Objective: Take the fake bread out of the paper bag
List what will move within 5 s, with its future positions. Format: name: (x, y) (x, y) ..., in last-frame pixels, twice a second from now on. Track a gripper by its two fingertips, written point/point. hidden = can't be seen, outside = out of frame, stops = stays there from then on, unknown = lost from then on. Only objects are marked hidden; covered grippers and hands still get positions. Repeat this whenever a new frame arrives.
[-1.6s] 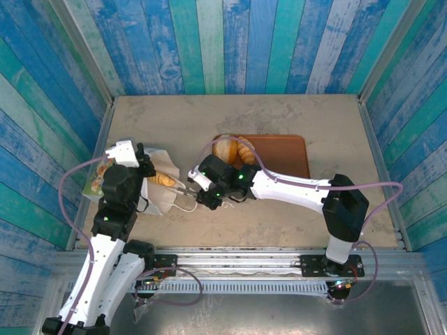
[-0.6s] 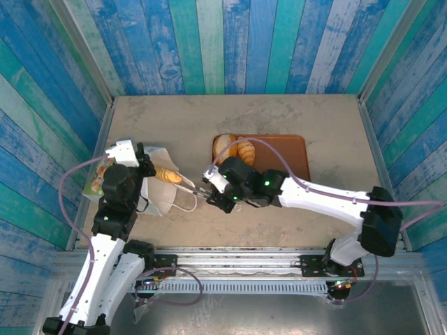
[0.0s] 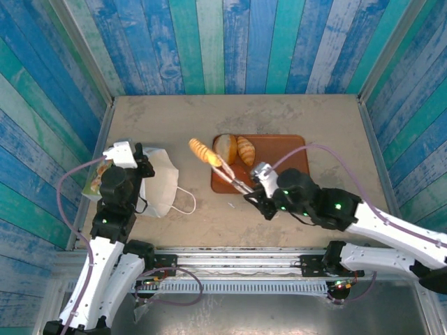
long striped bread: (205, 153) (242, 155) (279, 156) (293, 163) (296, 169) (295, 170) (293, 169) (280, 163) (271, 158) (268, 155) (267, 154)
white-tipped metal tongs: (242, 187) (265, 188) (289, 189) (296, 194) (302, 194) (304, 188) (295, 183) (288, 177) (278, 171) (273, 165) (270, 162)
robot's right gripper: (245, 196)/(249, 192) (279, 190)/(285, 189) (286, 194)/(291, 195) (292, 195)/(296, 200) (295, 196)/(301, 206) (301, 186)/(313, 193) (291, 187)/(303, 187) (284, 182)/(291, 182) (272, 174)/(279, 175) (269, 169)/(277, 170) (265, 166)/(273, 167)

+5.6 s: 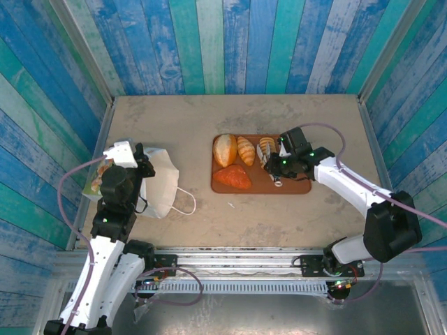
printed paper bag: (133, 179) (133, 179) (133, 179) (133, 179) (133, 179) (127, 184) (124, 184) (147, 173) (150, 174) (147, 178) (146, 177)
white-tipped metal tongs: (270, 163) (278, 159) (276, 159) (275, 160) (245, 168) (206, 191) (196, 193) (189, 193) (185, 192) (182, 190) (181, 186)
robot's left gripper: (141, 144)/(141, 144) (140, 144)/(140, 144) (140, 144)/(140, 144) (140, 144)/(140, 144) (140, 145)/(140, 145) (125, 150)/(125, 150) (128, 150)/(128, 150) (169, 139)/(169, 139) (176, 141)/(176, 141) (155, 152)/(155, 152) (172, 150)/(172, 151)
robot's right gripper: (265, 168)/(271, 169) (272, 164)/(282, 165) (267, 171)/(273, 172) (268, 168)/(277, 170) (261, 160)/(268, 159) (210, 199)/(215, 194) (200, 203)/(203, 197) (191, 203)/(195, 198) (184, 218)/(187, 213) (187, 207)/(192, 202) (186, 189)/(190, 186)

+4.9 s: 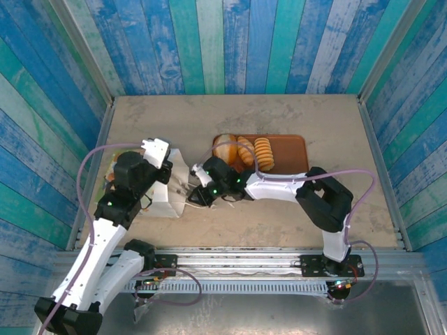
printed paper bag: (145, 181) (153, 161) (158, 149) (154, 165) (155, 167) (155, 167) (155, 167) (155, 166) (156, 168) (155, 168) (152, 167)
white-tipped metal tongs: (180, 189) (187, 172) (186, 171) (180, 188) (178, 190) (178, 193) (178, 196) (178, 200) (188, 204) (187, 207) (183, 207)
robot's right gripper: (190, 199)/(195, 196) (176, 179)/(181, 176) (188, 168)/(194, 166) (180, 177)/(186, 175) (185, 207)/(196, 194) (188, 207)/(199, 193) (185, 200)/(195, 190) (187, 211)/(196, 202) (201, 219)/(211, 208) (197, 222)/(207, 208) (192, 221)/(203, 207)

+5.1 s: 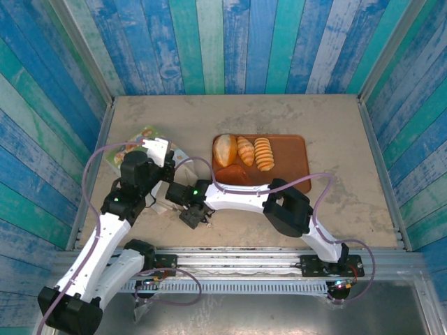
printed paper bag: (152, 166) (151, 166) (153, 168) (151, 169) (145, 167) (139, 166) stops
white-tipped metal tongs: (182, 207) (183, 206) (186, 206) (180, 201) (171, 196) (160, 196) (154, 197) (164, 196) (179, 196) (178, 200) (175, 196)
robot's left gripper: (174, 153)/(174, 153) (173, 152)/(173, 152) (169, 150)/(169, 150) (167, 151)/(167, 151) (155, 154)/(155, 154) stops
robot's right gripper: (191, 221)/(203, 207) (190, 218)/(199, 208) (193, 214)/(202, 206) (186, 207)/(194, 201) (174, 203)/(182, 198) (162, 206)/(170, 201) (157, 207)/(164, 201) (167, 205)/(172, 201) (186, 208)/(193, 201) (184, 207)/(189, 196) (182, 204)/(183, 195)

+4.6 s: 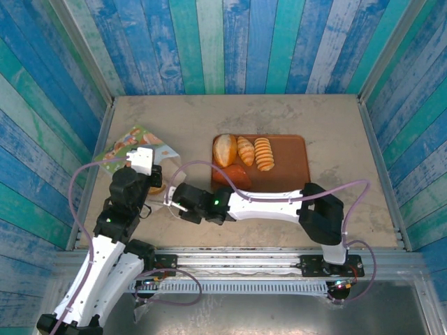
white-tipped metal tongs: (178, 200) (175, 195) (172, 190) (191, 189) (231, 196) (278, 194) (277, 200) (286, 201) (286, 200) (285, 190) (256, 193)
round brown bun: (155, 184) (155, 178) (155, 172) (162, 172) (199, 173) (263, 172) (260, 179) stops
robot's right gripper: (183, 209)/(187, 197) (183, 203)/(185, 194) (184, 198)/(186, 191) (194, 196)/(198, 190) (234, 206)/(238, 202) (279, 203)/(283, 203) (277, 208)/(281, 209) (283, 210)/(290, 213) (285, 210)/(291, 212) (286, 202)/(292, 203) (264, 197)/(269, 195)

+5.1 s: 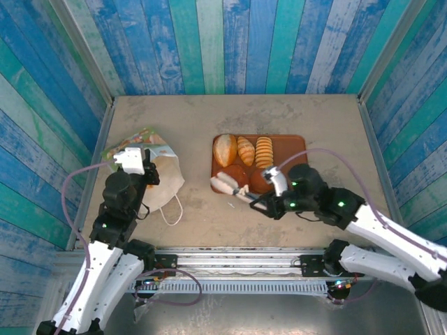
white-tipped metal tongs: (247, 196) (190, 210) (168, 196) (166, 195) (176, 196) (191, 201) (208, 207) (241, 205) (279, 195) (302, 181) (296, 180)
orange croissant: (144, 180) (143, 181) (143, 181) (146, 183) (152, 185) (161, 187) (172, 186) (204, 176) (253, 159) (291, 148) (284, 153)
robot's right gripper: (251, 204)/(256, 201) (195, 218)/(199, 213) (172, 206)/(179, 198) (171, 202)/(176, 197) (184, 205)/(188, 200) (195, 209)/(199, 204) (211, 216)/(215, 211) (244, 214)/(248, 210) (279, 205)/(285, 202) (302, 190)/(309, 190) (295, 186)/(302, 186)

